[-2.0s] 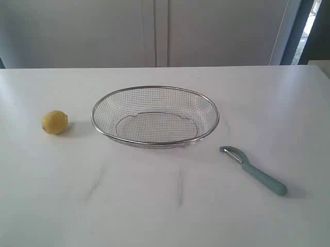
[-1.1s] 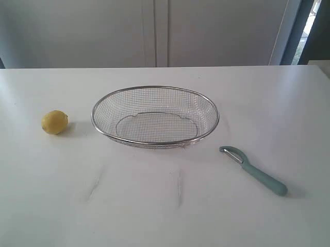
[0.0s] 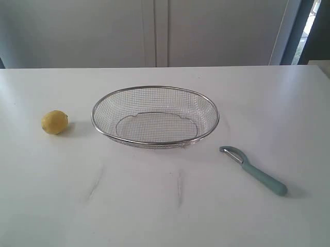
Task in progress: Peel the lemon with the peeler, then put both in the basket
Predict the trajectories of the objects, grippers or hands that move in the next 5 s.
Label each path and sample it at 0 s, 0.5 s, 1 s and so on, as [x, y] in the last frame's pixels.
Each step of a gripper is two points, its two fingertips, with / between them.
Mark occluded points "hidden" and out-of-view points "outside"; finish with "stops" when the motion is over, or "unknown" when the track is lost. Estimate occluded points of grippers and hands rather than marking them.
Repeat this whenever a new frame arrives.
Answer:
robot's right gripper: outside outside outside outside outside outside outside [294, 156]/[294, 156] [263, 159]/[263, 159] [253, 165]/[260, 160] [250, 175]/[265, 164]

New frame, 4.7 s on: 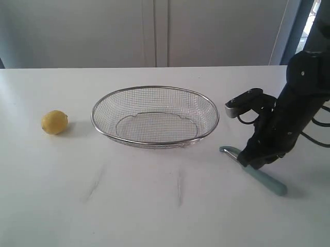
teal peeler: [254, 171] [254, 171] [254, 171] [255, 171] [256, 171] [262, 166] [269, 154] [269, 152] [266, 153] [267, 154] [268, 155]
robot's right gripper: [252, 168]/[261, 161] [251, 180]/[265, 168] [253, 188]/[267, 176] [258, 188]/[266, 181] [258, 188]/[266, 181] [264, 183]/[274, 177] [269, 170]/[280, 164] [267, 168]/[279, 164] [263, 169]/[275, 165] [263, 169]/[276, 166] [264, 171]/[277, 168]

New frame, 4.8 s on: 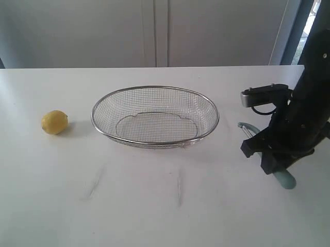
teal peeler: [268, 155] [268, 155] [268, 154] [267, 154] [267, 153] [267, 152] [266, 151] [265, 149] stops
robot's right gripper: [264, 171]/[277, 168] [264, 170]/[277, 167] [263, 169]/[276, 166] [263, 170]/[276, 167] [263, 169]/[276, 167] [262, 168]/[275, 166] [262, 167]/[275, 165] [261, 165]/[274, 162] stops

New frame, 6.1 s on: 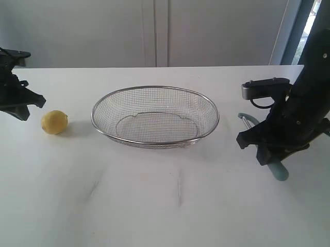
yellow lemon: [55, 122] [55, 122] [55, 122] [55, 122] [54, 122] [53, 123] [50, 122] [48, 107] [53, 94] [64, 95] [79, 95]
teal peeler: [264, 147] [264, 147] [264, 147] [264, 147] [264, 146] [263, 144] [263, 144] [264, 145] [266, 150] [268, 153] [267, 153]
robot's left gripper: [26, 118]/[27, 118] [49, 112]/[51, 112] [50, 108]/[51, 108] [38, 105]/[58, 112] [44, 122]/[67, 129] [47, 122]/[69, 128] [47, 129]/[67, 133] [46, 110]/[67, 111] [51, 95]/[72, 95] [63, 95]/[79, 98] [81, 98]/[94, 101]
robot's right gripper: [259, 162]/[272, 160] [259, 162]/[272, 160] [259, 162]/[272, 160] [259, 162]/[272, 160] [259, 162]/[272, 159] [258, 159]/[271, 157] [258, 159]/[271, 157] [259, 160]/[272, 158] [262, 166]/[275, 164] [264, 169]/[277, 166] [264, 169]/[277, 167]

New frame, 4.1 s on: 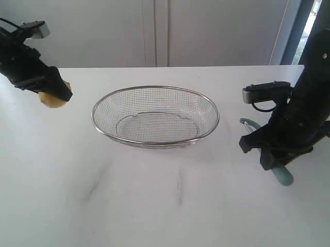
yellow lemon: [54, 94] [67, 95] [85, 93] [114, 83] [119, 92] stops
teal peeler: [267, 152] [268, 153] [265, 153] [255, 153] [228, 143] [202, 134] [181, 132] [160, 131] [144, 130] [144, 123] [153, 105]
robot's left gripper: [53, 97]/[73, 97] [68, 94]/[83, 97] [90, 100]/[103, 105] [119, 81]/[128, 89] [127, 91]/[133, 101] [127, 90]/[133, 100] [130, 90]/[133, 101] [130, 89]/[133, 102] stops
robot's right gripper: [263, 167]/[276, 165] [264, 169]/[277, 166] [264, 169]/[277, 167] [250, 169]/[263, 167] [223, 159]/[235, 159] [197, 148]/[207, 149] [176, 142]/[186, 144] [151, 150]/[161, 153] [135, 145]/[144, 149] [134, 138]/[143, 142] [144, 120]/[153, 125]

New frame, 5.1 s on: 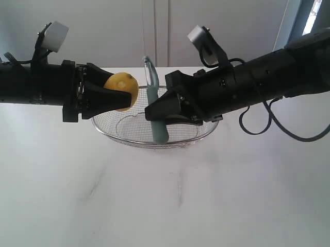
yellow lemon: [121, 92] [121, 91] [122, 86] stops
teal peeler: [155, 100] [155, 110] [147, 117] [144, 112] [146, 96] [153, 106] [144, 116] [144, 107] [146, 93] [147, 85] [155, 103]
robot's left gripper: [131, 87]/[133, 100] [131, 86]/[133, 99] [132, 80]/[133, 94] stops
robot's right gripper: [145, 116]/[154, 120] [145, 124]/[154, 128] [137, 134]/[145, 139] [133, 127]/[142, 133] [136, 111]/[145, 117] [147, 115]/[157, 119] [133, 133]/[142, 138] [133, 123]/[142, 129] [134, 101]/[143, 106] [136, 101]/[145, 106] [149, 115]/[159, 118]

